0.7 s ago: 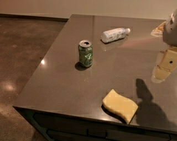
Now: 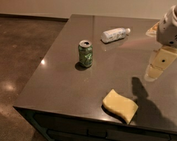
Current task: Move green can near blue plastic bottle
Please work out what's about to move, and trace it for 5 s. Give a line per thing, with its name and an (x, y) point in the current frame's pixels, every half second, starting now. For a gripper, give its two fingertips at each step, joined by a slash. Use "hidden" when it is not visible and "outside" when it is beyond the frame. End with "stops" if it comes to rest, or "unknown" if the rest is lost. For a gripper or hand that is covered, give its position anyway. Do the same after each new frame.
green soda can: (85, 54) (85, 54) (85, 54) (85, 54) (85, 54) (85, 54) (85, 54) (90, 49) (94, 45) (100, 40) (109, 36)
robot gripper: (149, 78)/(147, 34) (126, 73)/(129, 34) (108, 69)/(118, 35) (96, 65)/(106, 36) (89, 63)/(99, 37) (84, 63)/(94, 39) (80, 63)/(89, 41) (84, 56)/(91, 39) (88, 49)/(93, 38) (94, 42)/(98, 34) (103, 38)/(107, 31)

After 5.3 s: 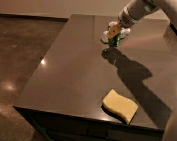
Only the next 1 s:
green soda can: (114, 34) (115, 36) (116, 37)

